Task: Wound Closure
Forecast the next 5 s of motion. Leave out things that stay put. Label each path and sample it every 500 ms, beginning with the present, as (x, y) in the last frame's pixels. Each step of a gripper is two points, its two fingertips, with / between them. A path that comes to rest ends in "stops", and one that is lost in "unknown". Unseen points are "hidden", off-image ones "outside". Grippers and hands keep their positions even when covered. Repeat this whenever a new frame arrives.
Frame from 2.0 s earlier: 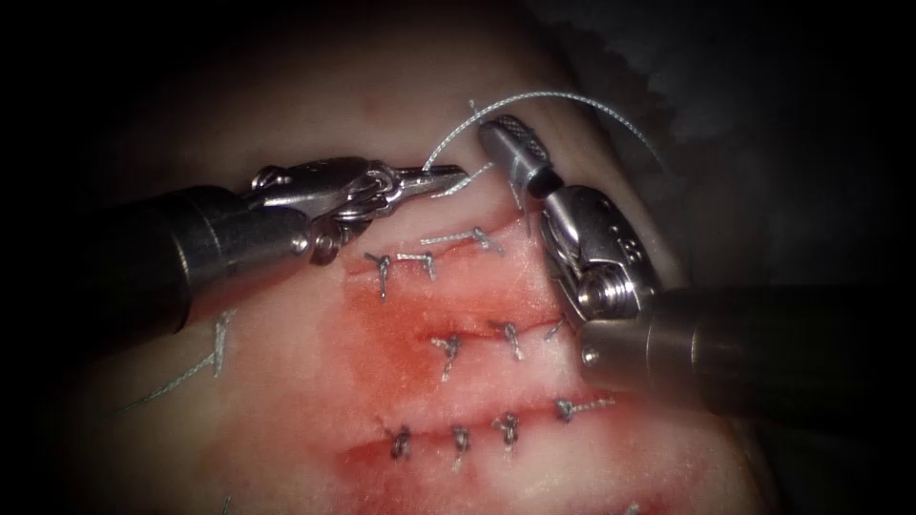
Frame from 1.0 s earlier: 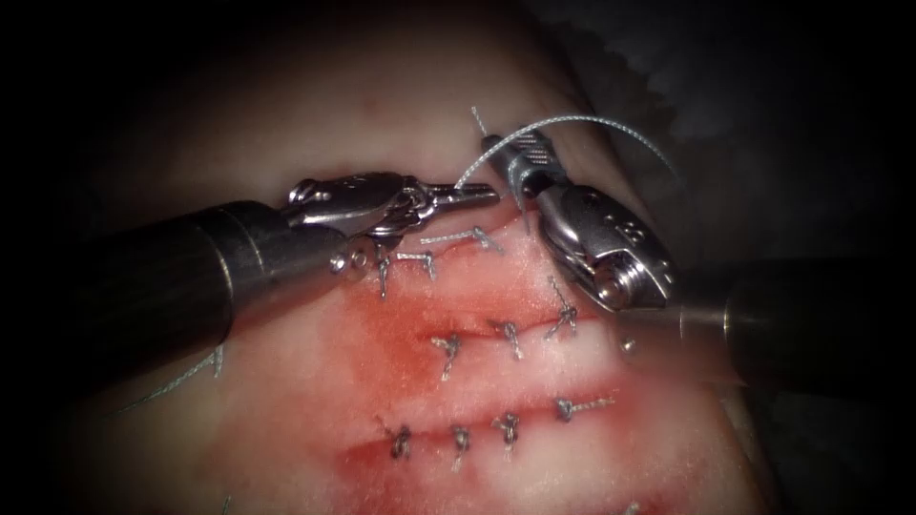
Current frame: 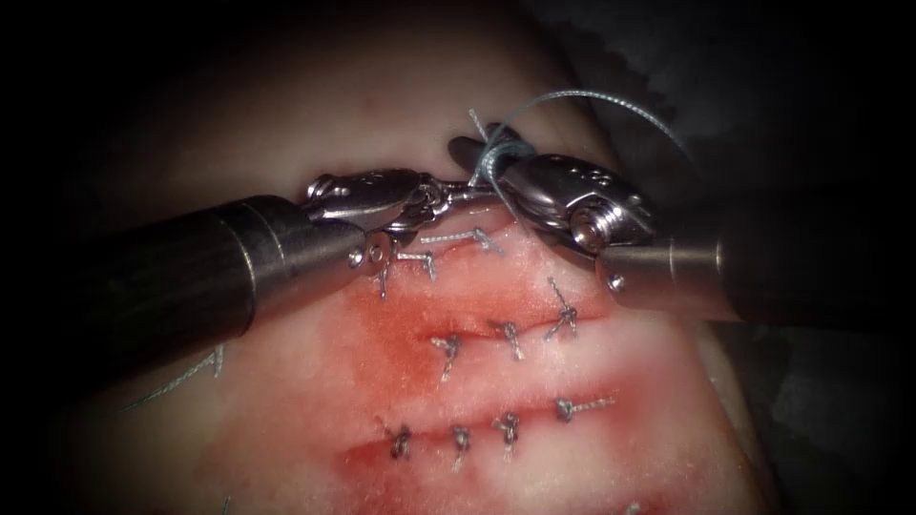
pale green suture thread: (540, 140) (547, 145) (532, 142) (518, 139) (504, 136) (512, 137) (516, 141) (518, 145) (518, 147) (511, 154) (508, 151)
right gripper: (452, 143)/(490, 127) (465, 140)/(471, 132) (484, 184)/(490, 174) (502, 227)/(508, 216) (521, 270)/(527, 257) (528, 290)/(534, 278) (522, 308)/(529, 294) (521, 318)/(527, 305) (522, 323)/(528, 310) (512, 372)/(544, 305) (515, 223)/(529, 193)

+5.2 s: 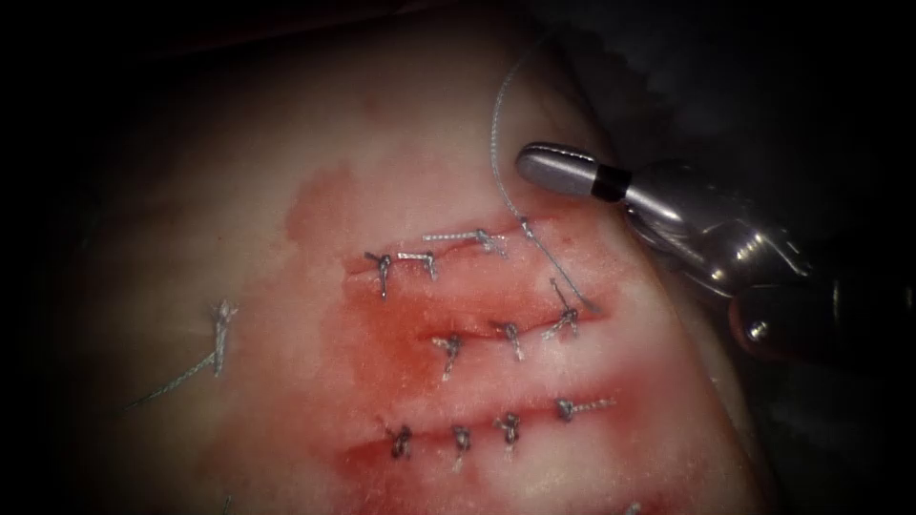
pale green suture thread: (507, 150) (504, 157) (527, 124) (522, 125) (532, 133) (547, 146) (555, 148) (556, 150) (559, 155) (564, 160) (569, 165)
left gripper: outside outside (485, 87)/(488, 96) (468, 90)/(473, 99) (485, 102)/(489, 110) (511, 124)/(514, 133) (530, 128)/(533, 136) (537, 126)/(540, 135) (547, 128)/(549, 136) (554, 129)/(556, 137) (561, 130)/(563, 139)
right gripper: (517, 163)/(522, 149) (406, 94)/(414, 84) (472, 72)/(481, 63) (471, 81)/(480, 70) (464, 105)/(475, 85) (461, 139)/(471, 94) (473, 183)/(463, 116) (478, 227)/(458, 180) (489, 233)/(477, 224) (538, 245)/(520, 237) (587, 258)/(562, 249)

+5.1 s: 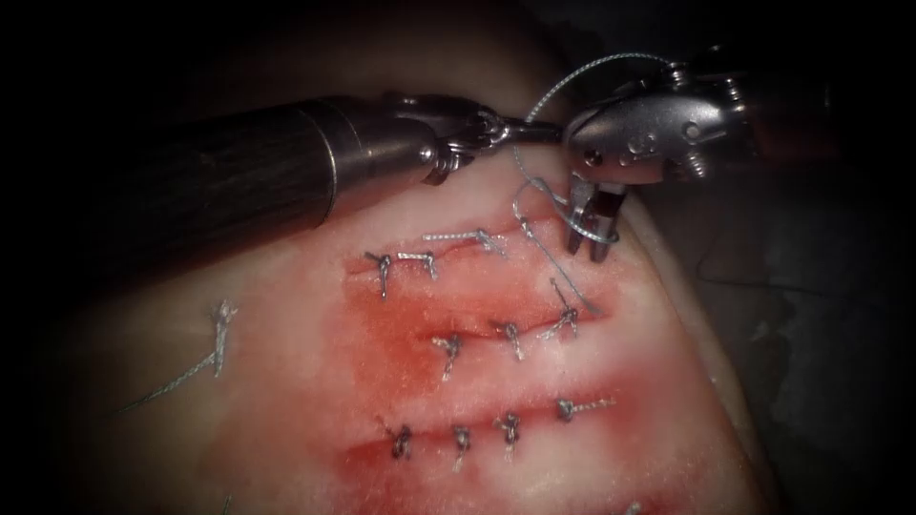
pale green suture thread: (570, 166) (564, 169) (565, 170) (567, 171) (570, 172) (570, 173) (570, 174) (570, 175) (566, 176) (558, 181) (539, 185)
left gripper: (563, 130)/(564, 139) (562, 129)/(563, 137) (561, 129)/(563, 137) (561, 129)/(563, 138) (560, 130)/(563, 140) (560, 129)/(563, 139) (560, 129)/(563, 139) (561, 130)/(564, 140) (558, 134)/(561, 144) (543, 151)/(544, 161) (514, 172)/(516, 182)
right gripper: (597, 260)/(571, 252) (575, 271)/(547, 263) (577, 278)/(549, 272) (584, 281)/(556, 278) (592, 289)/(564, 289) (595, 290)/(567, 295) (597, 289)/(570, 296) (599, 289)/(578, 295) (590, 283)/(580, 287) (583, 260)/(572, 263) (570, 239)/(561, 239)

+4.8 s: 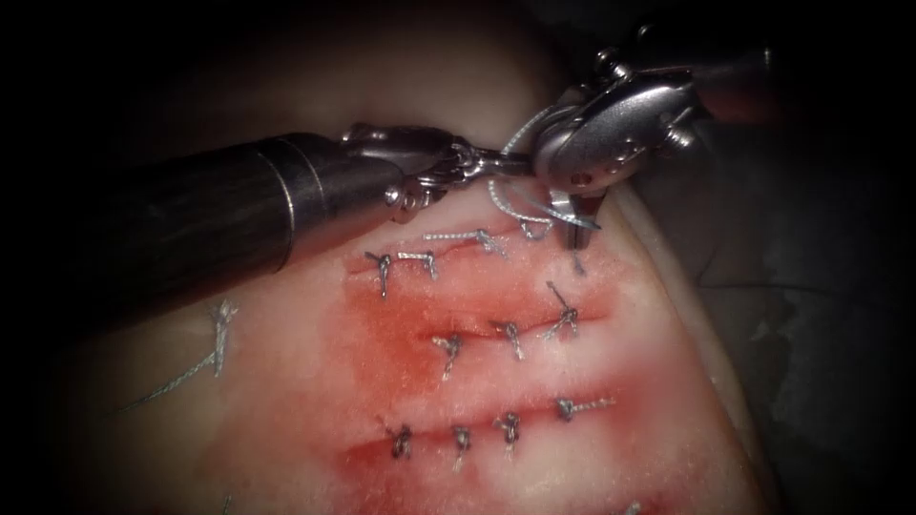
pale green suture thread: (552, 183) (520, 187) (522, 202) (522, 231) (522, 300) (505, 333) (515, 331) (525, 326) (525, 310) (502, 265) (483, 230)
left gripper: (532, 162)/(534, 172) (487, 187)/(490, 197) (492, 243)/(492, 255) (512, 324)/(515, 335) (535, 452)/(537, 463) outside outside outside outside (454, 378)/(458, 392) (433, 284)/(438, 296)
right gripper: (578, 248)/(568, 248) (558, 227)/(550, 226) (517, 199)/(511, 192) (520, 168)/(518, 161) (521, 175)/(520, 167) (517, 189)/(515, 180) (525, 162)/(526, 154) (521, 144)/(526, 130) (519, 146)/(535, 116) (552, 175)/(582, 124) (565, 252)/(570, 241)

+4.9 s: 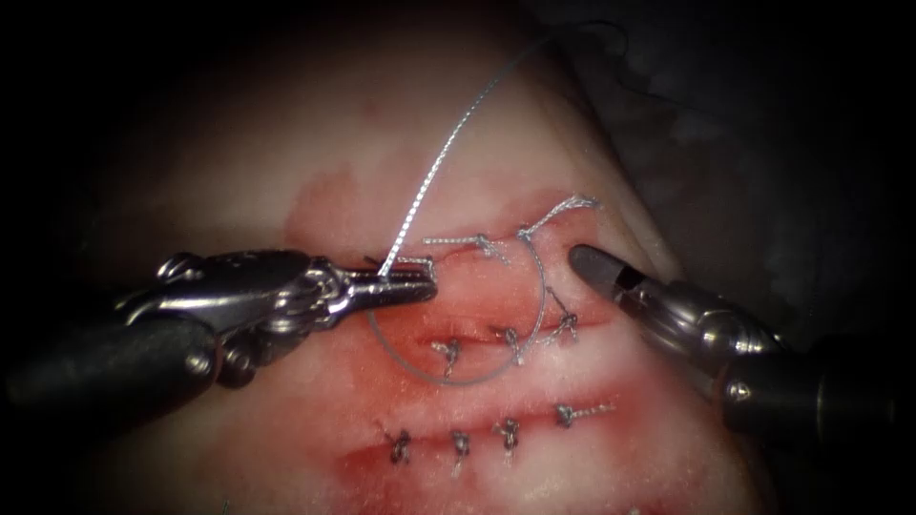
pale green suture thread: (482, 229) (485, 235) (499, 247) (512, 259) (511, 260) (513, 264) (518, 273) (532, 310) (551, 352) stops
left gripper: (432, 280)/(437, 293) (437, 296)/(442, 309) (452, 325)/(457, 339) (467, 354)/(473, 369) (465, 352)/(471, 368) (468, 363)/(474, 379) (476, 389)/(483, 405) (481, 403)/(487, 419) outside outside outside
right gripper: (570, 259)/(575, 249) (547, 223)/(551, 212) (560, 188)/(566, 178) (562, 200)/(568, 189) (547, 219)/(553, 208) (548, 197)/(554, 187) (566, 182)/(572, 172) (562, 166)/(568, 156) (532, 156)/(537, 146) (518, 150)/(523, 140) (515, 148)/(520, 138)

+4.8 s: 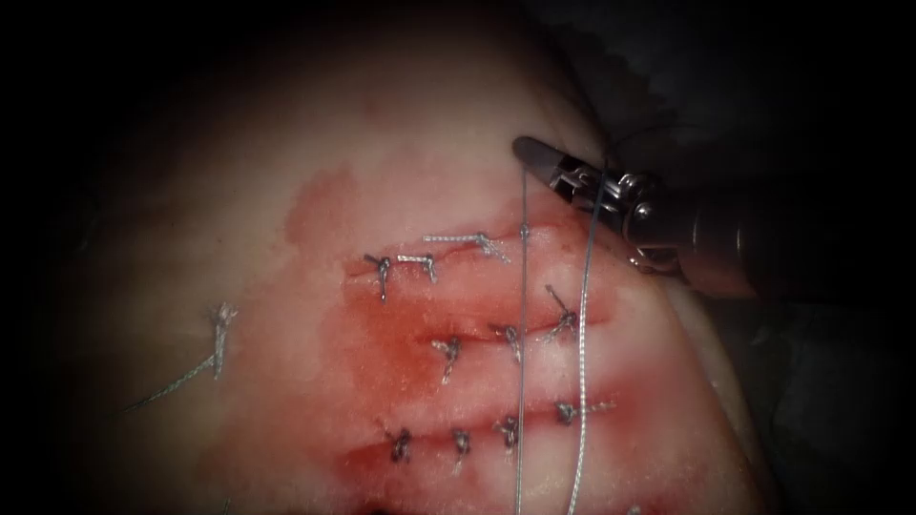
pale green suture thread: (555, 353) (556, 352) (581, 335) (563, 200) (546, 159) (532, 149) (518, 143) (528, 160) (535, 169) stops
left gripper: outside outside (614, 481)/(617, 492) (623, 172)/(624, 182) (604, 58)/(604, 65) (546, 112)/(548, 120) (498, 172)/(502, 182) (507, 220)/(511, 230) (518, 239)/(523, 249) (526, 244)/(531, 254) (528, 239)/(531, 249)
right gripper: (514, 149)/(520, 139) (516, 148)/(522, 138) (519, 140)/(525, 129) (540, 158)/(557, 138) (484, 204)/(493, 187) (455, 196)/(472, 160) (479, 160)/(512, 133) (510, 170)/(539, 167) (497, 189)/(543, 190) (489, 175)/(538, 178) (520, 177)/(527, 170)

